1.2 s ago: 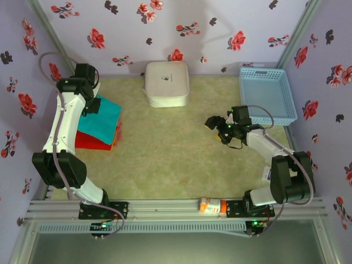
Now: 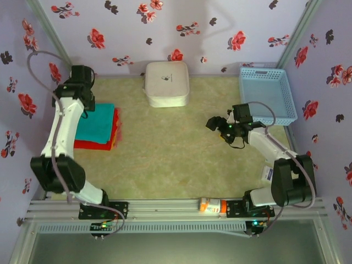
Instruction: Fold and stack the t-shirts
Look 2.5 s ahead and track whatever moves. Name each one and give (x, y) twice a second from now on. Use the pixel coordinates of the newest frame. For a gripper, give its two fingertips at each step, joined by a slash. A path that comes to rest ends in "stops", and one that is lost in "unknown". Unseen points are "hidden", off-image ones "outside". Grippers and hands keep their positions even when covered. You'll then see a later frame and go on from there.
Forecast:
robot's left gripper: (43, 98)/(65, 109) (66, 121)/(89, 124) (77, 127)/(97, 128) (81, 127)/(100, 128) (83, 127)/(102, 127) (78, 126)/(98, 124)
robot's right gripper: (208, 126)/(219, 134) (229, 121)/(247, 127) (239, 128)/(260, 132) (241, 125)/(260, 129) (239, 123)/(258, 127) (241, 121)/(259, 125)

